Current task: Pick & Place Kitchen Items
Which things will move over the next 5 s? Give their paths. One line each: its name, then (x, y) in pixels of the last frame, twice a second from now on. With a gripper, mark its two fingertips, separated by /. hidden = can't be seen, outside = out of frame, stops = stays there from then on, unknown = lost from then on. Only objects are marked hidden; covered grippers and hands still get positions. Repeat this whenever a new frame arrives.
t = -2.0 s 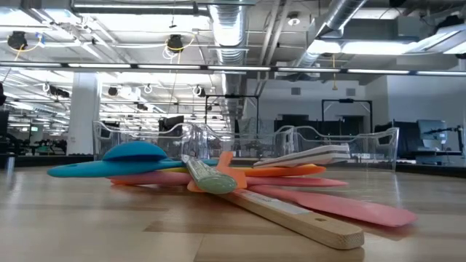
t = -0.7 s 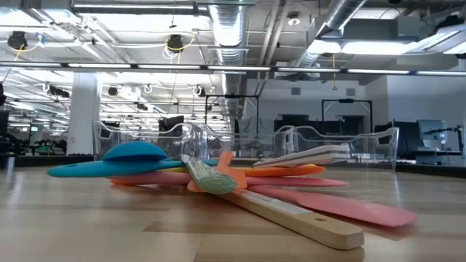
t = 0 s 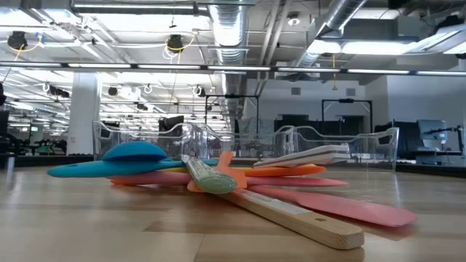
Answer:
robot's left gripper: outside outside outside outside (99, 3)/(98, 3) (103, 23)/(103, 23) (103, 23)/(103, 22) (104, 20)/(103, 20) (108, 13)/(108, 12) (146, 44)/(146, 43) (149, 29)/(148, 29)
robot's right gripper: outside outside outside outside (390, 19)/(390, 19) (385, 44)/(385, 44) (385, 57)/(385, 57) (385, 55)/(384, 55) (383, 48)/(383, 48) (368, 49)/(368, 49) (354, 45)/(354, 45)

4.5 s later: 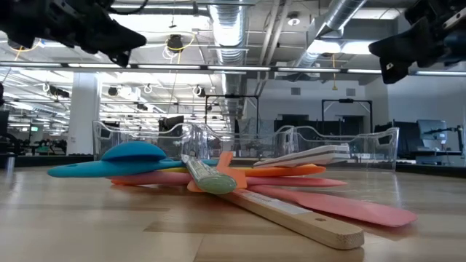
robot's left gripper: (146, 44)/(146, 43) (149, 29)/(148, 29) stops
robot's right gripper: (368, 49)/(368, 49) (354, 45)/(354, 45) (330, 28)/(330, 28) (299, 22)/(299, 22) (282, 42)/(282, 42) (260, 69)/(260, 69) (250, 96)/(250, 96) (266, 122)/(268, 123) (263, 123)/(277, 131) (256, 122)/(269, 128) (253, 116)/(267, 122)

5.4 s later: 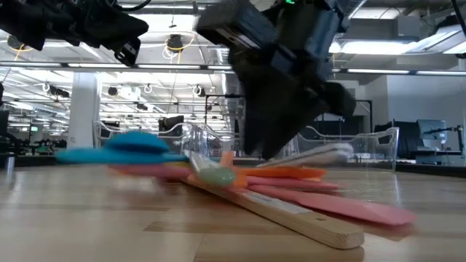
white tongs: (309, 157) (317, 155) (317, 155) (317, 155) (318, 156) (320, 158) (321, 135) (322, 105) (323, 73) (318, 25) (315, 44)
dark blue silicone spoon: (146, 146) (127, 155) (127, 155) (127, 155) (127, 155) (123, 156) (120, 157) (117, 158) (115, 159) (113, 156) (112, 156)
light blue silicone utensil: (128, 157) (120, 167) (120, 167) (120, 167) (120, 167) (123, 168) (125, 168) stops
green-handled metal utensil: (210, 170) (186, 187) (186, 187) (186, 187) (186, 187) (174, 185) stops
robot's right gripper: (246, 159)/(261, 164) (240, 156)/(254, 161) (251, 141)/(264, 146) (271, 150)/(283, 153) (271, 156)/(283, 159) (276, 172)/(285, 173) (293, 171)/(295, 171) (314, 117)/(316, 117) (299, 86)/(300, 86) (294, 24)/(296, 24) (288, 43)/(289, 43)

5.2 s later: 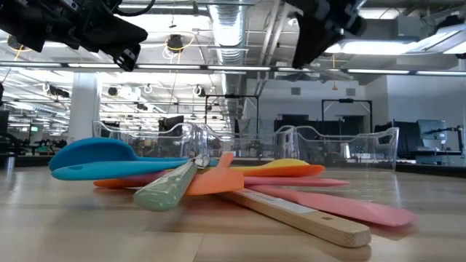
white tongs: (316, 70) (323, 82) (332, 98) (339, 115) (345, 132) (350, 149) (351, 155) (350, 155) (350, 157) (351, 167) (351, 167)
dark blue silicone spoon: (111, 156) (110, 156) (96, 164) (89, 169) (86, 172) (82, 174) stops
robot's left gripper: (146, 36)/(145, 35) (146, 35)/(146, 35) (151, 25)/(151, 24) stops
robot's right gripper: (296, 69)/(297, 69) (309, 82)/(310, 82) (314, 92)/(315, 92) (337, 108)/(337, 108) (351, 130)/(351, 130) (352, 153)/(352, 152) (352, 161)/(351, 160) (351, 161)/(351, 160) (350, 161)/(349, 160) (346, 152)/(346, 151) (328, 114)/(328, 114)

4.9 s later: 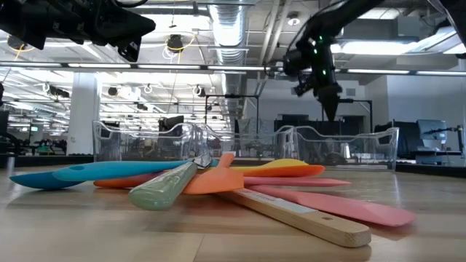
robot's right gripper: (330, 121)/(330, 121) (317, 79)/(317, 79) (316, 21)/(316, 21) (318, 70)/(318, 70) (276, 104)/(276, 104) (255, 127)/(255, 127) (254, 136)/(254, 136) (266, 141)/(266, 141) (247, 130)/(247, 130) (247, 116)/(247, 116) (206, 136)/(206, 136)

